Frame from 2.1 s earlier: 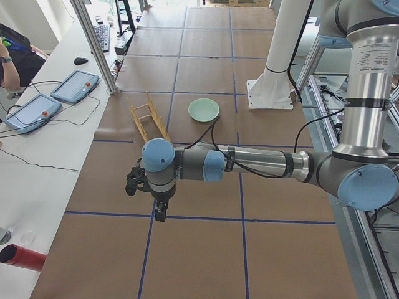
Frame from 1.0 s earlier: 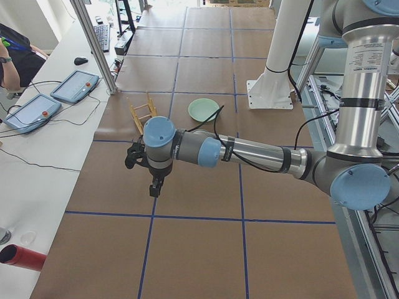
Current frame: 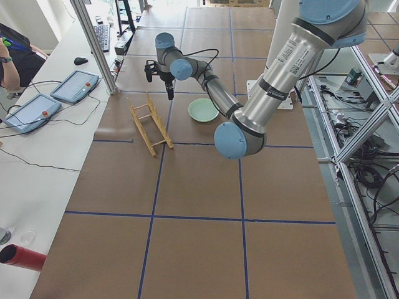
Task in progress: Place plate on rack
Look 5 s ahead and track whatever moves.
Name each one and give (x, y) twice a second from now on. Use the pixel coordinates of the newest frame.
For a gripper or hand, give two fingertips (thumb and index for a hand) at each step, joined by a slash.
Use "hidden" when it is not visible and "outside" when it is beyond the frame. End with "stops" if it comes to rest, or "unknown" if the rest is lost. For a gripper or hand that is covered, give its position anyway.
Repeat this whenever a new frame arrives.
pale green plate: (203, 110) (203, 110) (203, 110) (203, 110) (203, 110) (204, 110) (191, 96) (176, 77) (160, 59) (140, 59) (130, 69)
black robot gripper: (170, 100)/(171, 98) (183, 98)/(184, 96) (191, 98)/(191, 96) (195, 100)/(196, 97) (200, 101)/(200, 98) (200, 102)/(200, 99) (189, 85)/(188, 83) (174, 65)/(174, 63) (160, 44)/(159, 42) (141, 44)/(140, 42) (132, 55)/(131, 53)

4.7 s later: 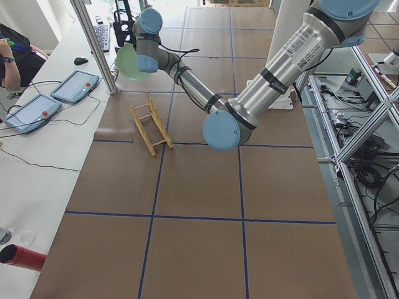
pale green plate: (134, 61) (128, 73) (123, 84) (127, 85) (131, 90) (136, 94) (139, 98) stops
black robot gripper: (135, 46)/(134, 44) (130, 59)/(129, 58) (126, 72)/(125, 70) (130, 74)/(129, 72) (134, 79)/(133, 77) (138, 84)/(137, 82) (141, 88)/(140, 85) (141, 91)/(140, 88) (144, 106)/(144, 103) (147, 129)/(148, 126) (151, 175)/(152, 172)
human hand: (7, 42)/(5, 39) (11, 42)/(8, 39) (14, 42)/(11, 39) (14, 42)/(12, 39) (15, 42)/(12, 39) (15, 42)/(13, 40) (16, 42)/(13, 40) (16, 42)/(14, 40) (18, 43)/(15, 40) stops

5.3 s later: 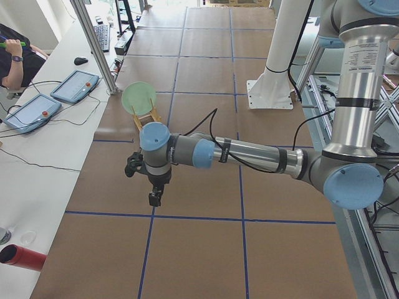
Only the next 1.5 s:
black robot gripper: (154, 206)/(155, 202) (156, 212)/(158, 208) (159, 217)/(160, 213) (161, 221)/(162, 217)

